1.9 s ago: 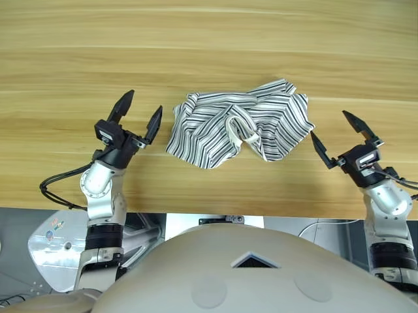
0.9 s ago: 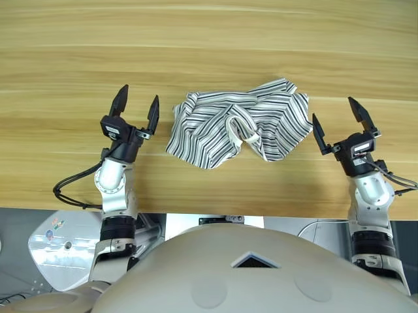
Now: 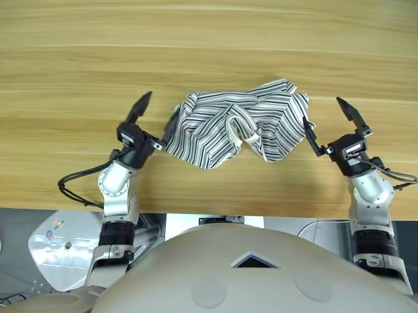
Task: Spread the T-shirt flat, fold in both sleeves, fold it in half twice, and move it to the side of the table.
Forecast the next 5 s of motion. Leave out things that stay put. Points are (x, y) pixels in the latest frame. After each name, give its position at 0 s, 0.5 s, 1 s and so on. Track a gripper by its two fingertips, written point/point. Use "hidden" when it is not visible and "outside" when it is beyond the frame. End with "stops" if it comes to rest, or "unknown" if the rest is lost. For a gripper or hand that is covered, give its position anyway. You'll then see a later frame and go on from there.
black-and-white striped T-shirt: (239, 124) (239, 124) (239, 124) (236, 122) (234, 120) (234, 120) (234, 120) (232, 115) (227, 103) (230, 91) (237, 79)
left gripper: (152, 91)/(180, 108) (211, 135)/(225, 161) (231, 142)/(239, 164) (215, 135)/(225, 156) (199, 128)/(212, 149) (197, 127)/(210, 148) (196, 127)/(210, 148) (197, 124)/(211, 144) (198, 113)/(212, 133) (203, 109)/(218, 128) (211, 109)/(227, 127)
right gripper: (303, 116)/(336, 96) (293, 162)/(312, 136) (267, 162)/(281, 137) (265, 158)/(275, 139) (263, 155)/(269, 142) (268, 154)/(272, 141) (270, 152)/(271, 143) (273, 134)/(272, 127) (280, 90)/(280, 79) outside outside

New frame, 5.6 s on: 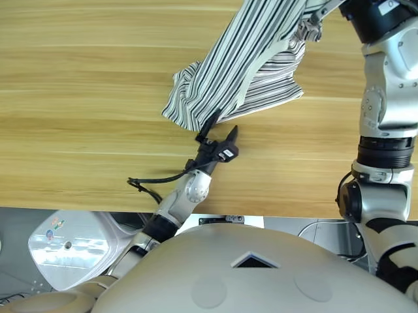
black-and-white striped T-shirt: (246, 64) (248, 63) (250, 61) (247, 66) (239, 81) (230, 100) (228, 112) (230, 119) (229, 123) (227, 127) (225, 130)
left gripper: (220, 109)/(237, 125) (206, 104)/(223, 119) (200, 101)/(212, 113) (173, 88)/(179, 98) (135, 76)/(141, 85) (155, 84)/(159, 93) (171, 114)/(172, 123) (183, 159)/(181, 167) (164, 149)/(169, 158) (136, 124)/(151, 137) (109, 100)/(133, 116)
right gripper: outside outside outside outside (322, 46)/(324, 35) (299, 72)/(299, 63) (284, 117)/(285, 109) (276, 174)/(277, 166) (273, 159)/(277, 151) (272, 127)/(280, 118) (271, 95)/(282, 84)

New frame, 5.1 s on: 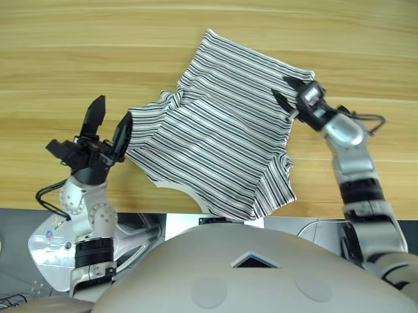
black-and-white striped T-shirt: (225, 130) (225, 130) (225, 130) (221, 127) (212, 125) (211, 127) (205, 122) (193, 114) (183, 109) (185, 112) (188, 113)
left gripper: (103, 95)/(130, 112) (121, 83)/(148, 96) (139, 71)/(166, 81) (152, 63)/(179, 70) (162, 64)/(188, 71) (169, 73)/(192, 82) (167, 75)/(190, 83) (161, 68)/(185, 74) (161, 59)/(185, 64) (158, 34)/(183, 44) (80, 17)/(110, 15)
right gripper: (271, 89)/(283, 78) (272, 83)/(285, 73) (272, 77)/(286, 69) (269, 68)/(284, 61) (237, 65)/(251, 57) (247, 50)/(265, 44) outside outside outside (277, 45)/(297, 35) (220, 130)/(230, 120)

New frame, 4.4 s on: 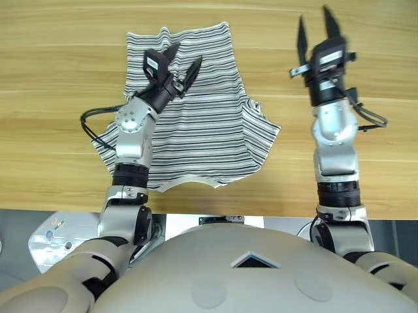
black-and-white striped T-shirt: (185, 112) (187, 113) (192, 115) (200, 116) (206, 118) (198, 119) (198, 119) (198, 119) stops
left gripper: (180, 42)/(202, 56) (87, 12)/(118, 12) (61, 37)/(87, 28) (71, 67)/(96, 65) (112, 142)/(132, 161) (101, 141)/(116, 158) (76, 130)/(92, 147) (95, 129)/(105, 141) (114, 128)/(118, 136) (126, 125)/(129, 133) (137, 123)/(139, 130)
right gripper: (301, 15)/(325, 5) (213, 133)/(221, 122) (245, 122)/(257, 115) (266, 106)/(280, 99) (320, 23)/(342, 18) outside (380, 0)/(408, 0) (390, 2)/(412, 6) (399, 5)/(416, 12) (402, 7)/(417, 14) (403, 8)/(417, 16)

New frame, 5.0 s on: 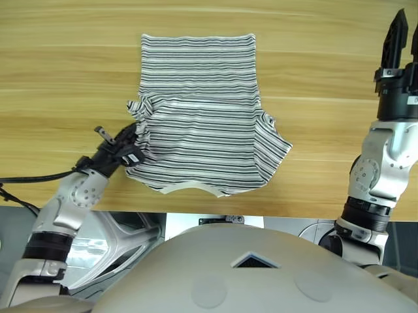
black-and-white striped T-shirt: (201, 118) (206, 117) (204, 119) (199, 125) stops
left gripper: (137, 123)/(139, 130) (157, 129)/(158, 135) (161, 135)/(165, 143) (147, 138)/(153, 145) (136, 113)/(146, 120) (139, 115)/(148, 122) (146, 117)/(155, 124) (151, 119)/(160, 126) (154, 120)/(163, 127) (160, 123)/(169, 129) (169, 126)/(177, 133)
right gripper: (403, 8)/(417, 16) (391, 13)/(413, 12) (385, 22)/(412, 16) (307, 139)/(316, 128) (279, 161)/(283, 149) (284, 175)/(289, 164) (278, 168)/(281, 156) (272, 162)/(274, 153) (282, 146)/(282, 141) (278, 130)/(279, 125) (252, 138)/(256, 130)

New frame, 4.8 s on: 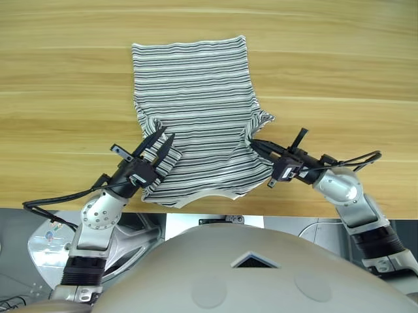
black-and-white striped T-shirt: (199, 123) (198, 126) (198, 130) (198, 130) (197, 130) (197, 130) (195, 118) stops
left gripper: (167, 127)/(175, 133) (172, 126)/(180, 133) (178, 126)/(186, 133) (181, 126)/(189, 134) (183, 125)/(190, 133) (187, 124)/(194, 132) (192, 116)/(198, 124) (120, 93)/(130, 99) (140, 146)/(145, 152) (170, 190)/(170, 196) (175, 189)/(175, 195)
right gripper: (250, 144)/(250, 139) (256, 130)/(265, 115) (262, 115)/(279, 92) (279, 122)/(292, 106) (260, 121)/(269, 107) (233, 116)/(240, 100) (230, 95)/(240, 81) (302, 43)/(329, 24) (308, 104)/(324, 88) (296, 157)/(298, 145) (286, 155)/(286, 145)

